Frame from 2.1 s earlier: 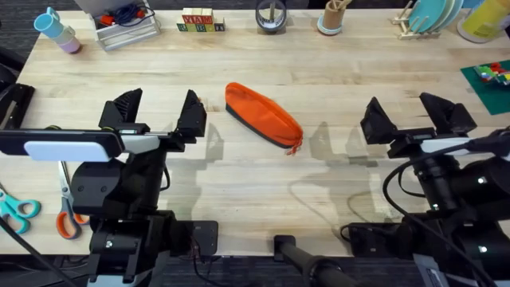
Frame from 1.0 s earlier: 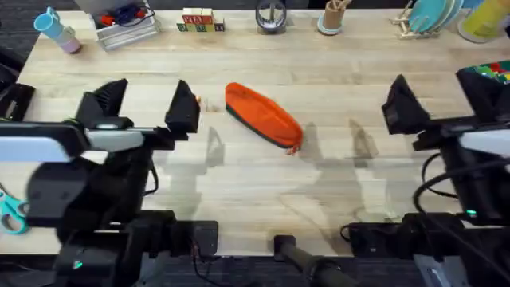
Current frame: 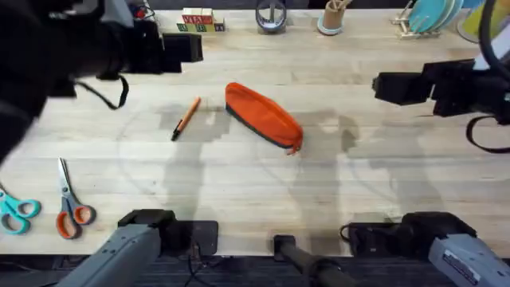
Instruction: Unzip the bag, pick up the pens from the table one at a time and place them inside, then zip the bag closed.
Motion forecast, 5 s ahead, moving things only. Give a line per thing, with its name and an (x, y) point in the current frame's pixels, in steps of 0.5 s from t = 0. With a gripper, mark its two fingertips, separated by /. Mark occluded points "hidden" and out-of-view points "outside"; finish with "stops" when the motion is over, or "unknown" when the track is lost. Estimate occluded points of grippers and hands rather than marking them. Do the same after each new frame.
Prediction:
robot's left gripper: (140, 48)/(188, 48) (147, 49)/(192, 49) (156, 30)/(200, 43) (189, 9)/(216, 33) (201, 19)/(223, 39) (219, 15)/(231, 47) (225, 7)/(234, 44) (238, 27)/(244, 57) (235, 51)/(242, 77) (234, 67)/(239, 93) (234, 71)/(239, 96)
robot's right gripper: (378, 80)/(421, 76) (367, 84)/(406, 81) stops

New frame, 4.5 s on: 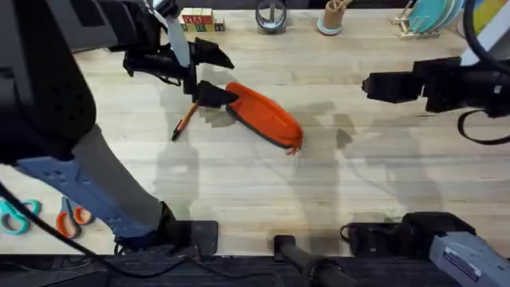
robot's left gripper: (234, 67)/(239, 93) (234, 71)/(239, 96) (236, 81)/(237, 87) stops
robot's right gripper: (367, 82)/(406, 78) (367, 83)/(405, 79) (367, 83)/(405, 79) (367, 83)/(405, 79) (362, 92)/(399, 89) (358, 116)/(393, 115) (340, 129)/(372, 124) (316, 131)/(347, 127) (298, 138)/(329, 137) (293, 140)/(326, 142) (284, 137)/(316, 140)

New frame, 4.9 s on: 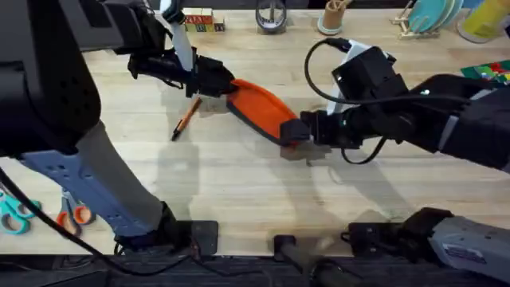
orange zippered pouch: (265, 114) (265, 114) (265, 114) (265, 114) (265, 114) (263, 112) (262, 108) (260, 106) (258, 109) (260, 101) (259, 95)
robot's right gripper: (287, 139)/(318, 142) (283, 141)/(313, 144) (289, 139)/(304, 141) (295, 140)/(295, 140) (294, 140)/(295, 140) (293, 135)/(293, 135) (291, 124)/(291, 123) (286, 110)/(286, 110) (284, 126)/(284, 126) (282, 103)/(282, 103) (277, 93)/(277, 92)

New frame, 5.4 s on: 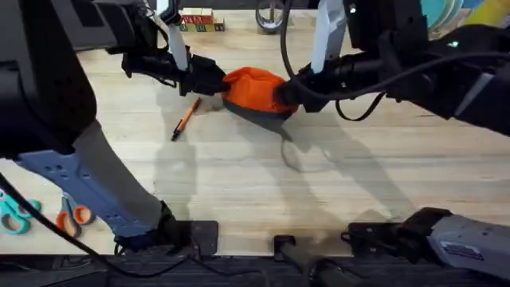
robot's right gripper: (276, 90)/(276, 90) (267, 96)/(283, 84) (265, 95)/(293, 72) (299, 95)/(335, 66) (303, 94)/(340, 66) (306, 104)/(342, 76) (308, 97)/(345, 86) (309, 76)/(350, 76) (307, 64)/(349, 71) (313, 62)/(352, 75) (310, 62)/(346, 81)

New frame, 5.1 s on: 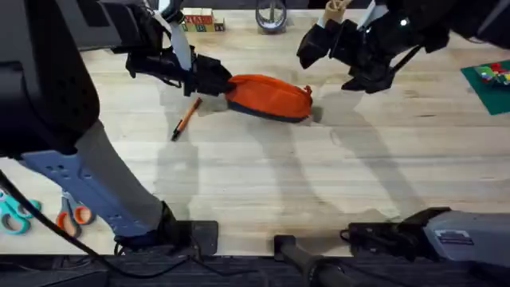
robot's right gripper: (309, 65)/(344, 84) (308, 66)/(339, 90) (301, 75)/(329, 95) (300, 82)/(320, 96) (303, 86)/(312, 93) (309, 91)/(309, 91) (309, 91)/(309, 91) (309, 86)/(309, 86) (299, 79)/(299, 79) (276, 71)/(276, 71) (270, 66)/(270, 66)

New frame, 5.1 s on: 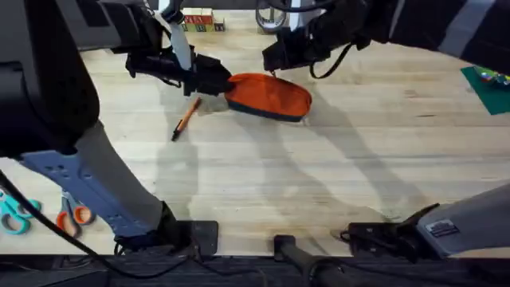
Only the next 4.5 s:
robot's left gripper: (236, 83)/(236, 83) (235, 83)/(235, 83) (235, 83)/(235, 83) (235, 83)/(235, 83) (235, 83)/(235, 83) (235, 83)/(235, 83) (235, 83)/(235, 83) (235, 83)/(235, 83) (235, 83)/(235, 83) (234, 71)/(238, 96)
robot's right gripper: (268, 65)/(268, 65) (252, 64)/(252, 64) (238, 66)/(238, 66) (232, 70)/(232, 70) (231, 69)/(231, 69) (216, 73)/(246, 63) (213, 67)/(244, 53) (243, 59)/(277, 43) (282, 56)/(318, 34) (300, 87)/(334, 62)

